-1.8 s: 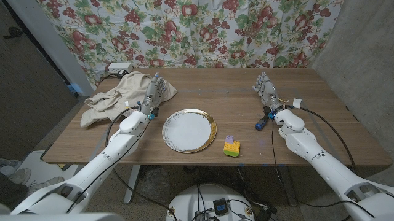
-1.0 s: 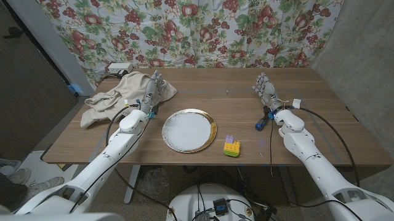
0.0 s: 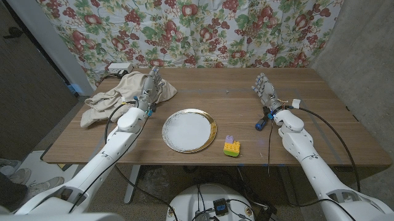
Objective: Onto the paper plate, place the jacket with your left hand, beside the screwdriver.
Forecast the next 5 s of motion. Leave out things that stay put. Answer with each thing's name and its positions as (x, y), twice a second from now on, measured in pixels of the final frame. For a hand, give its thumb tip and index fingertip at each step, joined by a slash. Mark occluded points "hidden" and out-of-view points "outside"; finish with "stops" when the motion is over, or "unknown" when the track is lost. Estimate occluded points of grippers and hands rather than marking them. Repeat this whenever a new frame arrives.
left robot hand: (158, 69)/(155, 67) (156, 67)/(153, 64) (155, 65)/(152, 63) (153, 62)/(150, 61) (152, 60)/(149, 58) (151, 57)/(148, 56) (150, 55)/(146, 53) (149, 54)/(144, 50) (147, 53)/(141, 47) (146, 53)/(139, 45) (146, 54)/(138, 44)

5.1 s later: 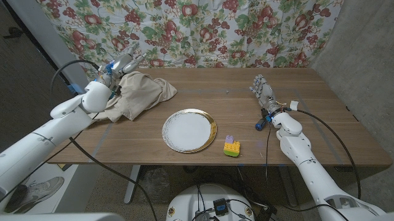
left robot hand: (146, 54)/(138, 44) (145, 55)/(135, 43) (140, 55)/(130, 42) (138, 57)/(130, 43) (138, 58)/(131, 44) (140, 60)/(133, 47) (142, 63)/(135, 50) (144, 65)/(137, 52) (145, 67)/(137, 55) (145, 69)/(136, 59) (145, 72)/(136, 62)
right robot hand: (250, 88)/(260, 75) (249, 88)/(259, 75) (249, 87)/(259, 75) (248, 88)/(258, 75) (248, 88)/(258, 75) (247, 88)/(257, 75) (247, 87)/(256, 74) (246, 86)/(256, 73) (246, 85)/(255, 72) stops

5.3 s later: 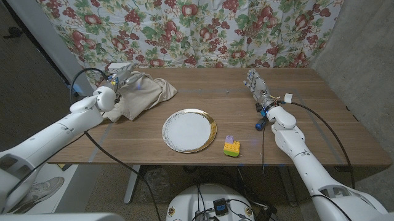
left robot hand: (145, 74)/(135, 64) (146, 75)/(137, 66) (147, 76)/(138, 68) (148, 80)/(138, 72) (150, 85)/(139, 75) (150, 89)/(138, 77) (150, 93)/(138, 79) (148, 94)/(137, 81) (147, 95)/(136, 83) (145, 96)/(135, 84) (143, 98)/(135, 85)

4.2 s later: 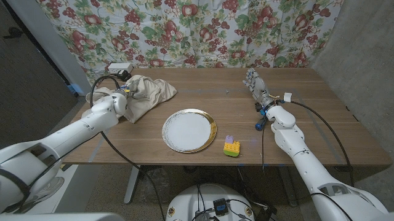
beige jacket: (128, 99) (125, 100) (123, 101) (122, 101) (123, 99) (123, 96) (125, 93) (127, 89) (130, 84) (132, 81) (134, 77)
left robot hand: (146, 96)/(136, 83) (144, 97)/(135, 84) (142, 98)/(134, 85) (141, 97)/(134, 84) (141, 93)/(133, 80) (142, 89)/(133, 76) (142, 86)/(133, 72) (143, 83)/(133, 68) (144, 79)/(135, 64) (146, 76)/(137, 60) (148, 72)/(138, 57)

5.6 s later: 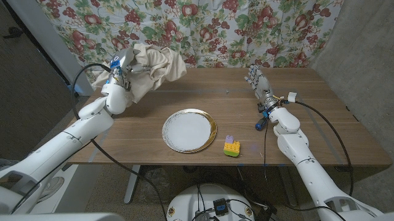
beige jacket: (139, 72) (143, 68) (148, 65) (151, 64) (157, 63) (163, 63) (168, 65) (173, 66) (178, 67) (183, 70) (185, 74)
left robot hand: (151, 68)/(141, 52) (155, 66)/(145, 48) (159, 63)/(150, 45) (162, 62)/(153, 43) (168, 62)/(158, 42) (173, 62)/(163, 42) (177, 63)/(167, 42) (180, 64)/(171, 42) (184, 65)/(175, 43) (187, 67)/(179, 45) (189, 71)/(183, 48)

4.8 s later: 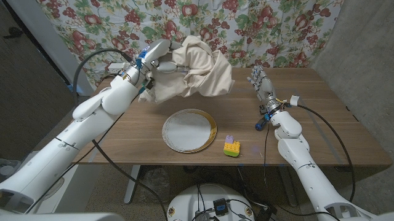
beige jacket: (185, 72) (186, 77) (186, 83) (187, 88) (185, 93) (184, 97) (183, 102) (183, 105) (183, 108) (185, 111) (185, 117)
left robot hand: (189, 69)/(182, 46) (190, 74)/(184, 52) (191, 79)/(187, 57) (191, 85)/(189, 63) (191, 90)/(191, 68) (191, 94)/(192, 73) (191, 99)/(193, 78) (191, 102)/(194, 82) (190, 104)/(195, 85) (189, 106)/(195, 89) (190, 109)/(197, 95)

